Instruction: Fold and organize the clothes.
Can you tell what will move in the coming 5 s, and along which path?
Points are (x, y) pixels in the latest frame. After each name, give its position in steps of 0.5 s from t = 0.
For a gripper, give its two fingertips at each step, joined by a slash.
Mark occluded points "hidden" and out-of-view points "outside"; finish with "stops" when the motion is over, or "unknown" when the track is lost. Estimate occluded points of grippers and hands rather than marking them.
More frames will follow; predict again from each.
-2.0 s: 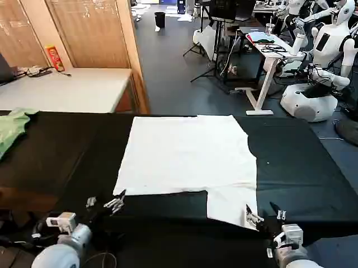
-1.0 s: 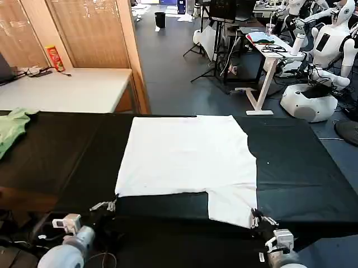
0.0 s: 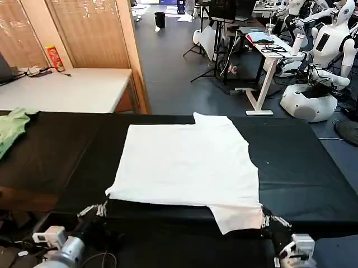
white T-shirt: (190, 169) (190, 156) (188, 153) (189, 153) (189, 153) (189, 153) (189, 163) (188, 173) (187, 176) stops
robot's left gripper: (111, 192)/(111, 192) (115, 171)/(115, 171) (121, 162)/(121, 162) (114, 160)/(132, 161) (114, 174)/(132, 174) (123, 178)/(123, 178) (115, 186)/(115, 186) (98, 204)/(118, 207) (95, 194)/(117, 197) (105, 147)/(123, 148) (117, 140)/(133, 140)
robot's right gripper: (260, 190)/(261, 190) (254, 162)/(255, 162) (248, 154)/(248, 154) (241, 163)/(259, 159) (241, 180)/(259, 177) (250, 181)/(251, 181) (257, 197)/(258, 197) (248, 214)/(269, 209) (251, 183)/(273, 179) (236, 133)/(255, 131) (227, 129)/(242, 127)

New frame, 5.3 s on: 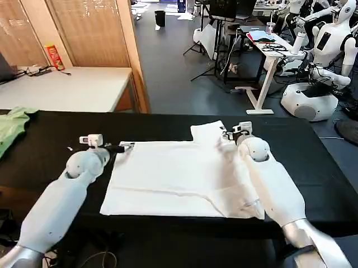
white T-shirt: (187, 176) (187, 176) (187, 176) (183, 175) (183, 179) (183, 181) (183, 181) (183, 181) (183, 182) (182, 183) (182, 186)
robot's left gripper: (122, 142)/(137, 142) (125, 140)/(134, 140) (128, 143)/(129, 143) (122, 138)/(122, 138) (111, 149)/(111, 149) (116, 160)/(116, 160) (117, 163)/(117, 163) (117, 162)/(117, 162) (117, 162)/(118, 162) (118, 159)/(118, 159) (114, 158)/(114, 158)
robot's right gripper: (224, 130)/(239, 127) (223, 134)/(238, 131) (228, 133)/(228, 133) (234, 123)/(234, 123) (244, 149)/(244, 149) (221, 154)/(237, 149) (215, 154)/(229, 150) (218, 153)/(226, 151) (224, 152)/(224, 152) (232, 149)/(232, 149) (241, 159)/(241, 159)

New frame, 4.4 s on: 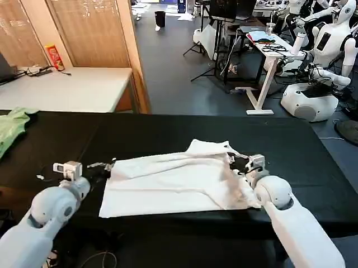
white T-shirt: (182, 182) (182, 185) (181, 188) (180, 190) (179, 190) (179, 190) (178, 190) (177, 188) (176, 185) stops
robot's left gripper: (118, 160)/(118, 160) (115, 158)/(115, 158) (110, 165)/(110, 165) (109, 182)/(109, 182) (97, 190)/(117, 193) (100, 171)/(119, 171) (106, 174)/(119, 172) (114, 172)/(114, 172) (107, 159)/(124, 159) (97, 158)/(114, 156) (98, 175)/(115, 173)
robot's right gripper: (230, 150)/(230, 150) (239, 156)/(239, 156) (248, 169)/(248, 169) (249, 180)/(249, 180) (241, 193)/(260, 185) (240, 156)/(259, 153) (229, 153)/(246, 151) (237, 155)/(238, 155) (232, 159)/(250, 159) stops

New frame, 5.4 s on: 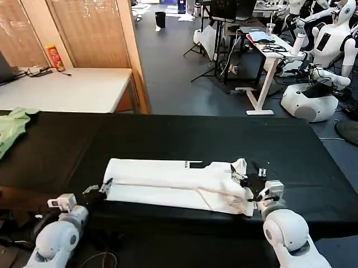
white T-shirt: (176, 184) (169, 184) (136, 181) (152, 182) (162, 183) (165, 184) stops
robot's left gripper: (109, 180)/(114, 179) (105, 179)/(105, 179) (72, 166)/(72, 166) (134, 168)/(134, 168) (170, 172)/(170, 172) (186, 170)/(186, 170) (185, 174)/(203, 178) (170, 162)/(189, 166) (141, 162)/(160, 167) (139, 162)/(159, 167) (134, 166)/(151, 167)
robot's right gripper: (232, 162)/(251, 159) (233, 162)/(252, 159) (231, 163)/(250, 160) (235, 165)/(254, 163) (235, 166)/(254, 164) (233, 168)/(252, 166) (229, 167)/(248, 164) (199, 169)/(216, 162) (174, 177)/(190, 166) (198, 167)/(214, 159) (217, 158)/(235, 153)

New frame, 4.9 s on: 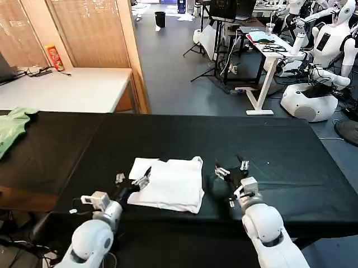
white T-shirt: (165, 184) (165, 184) (165, 184) (128, 174) (92, 164) (119, 168) (146, 173) (150, 176) (158, 175) (166, 174) (173, 173)
robot's left gripper: (135, 165)/(153, 166) (128, 171)/(142, 168) (137, 174)/(137, 174) (117, 163)/(117, 163) (74, 135)/(74, 135) (142, 153)/(142, 153) (160, 152)/(179, 157) (150, 153)/(169, 158) (143, 156)/(163, 161) (134, 161)/(154, 165) (128, 167)/(148, 170)
robot's right gripper: (217, 157)/(235, 152) (217, 159)/(236, 154) (217, 160)/(236, 154) (220, 160)/(239, 155) (215, 161)/(233, 156) (212, 169)/(230, 164) (193, 177)/(210, 172) (182, 178)/(196, 175) (189, 174)/(189, 174) (204, 165)/(220, 161) (217, 171)/(236, 165)

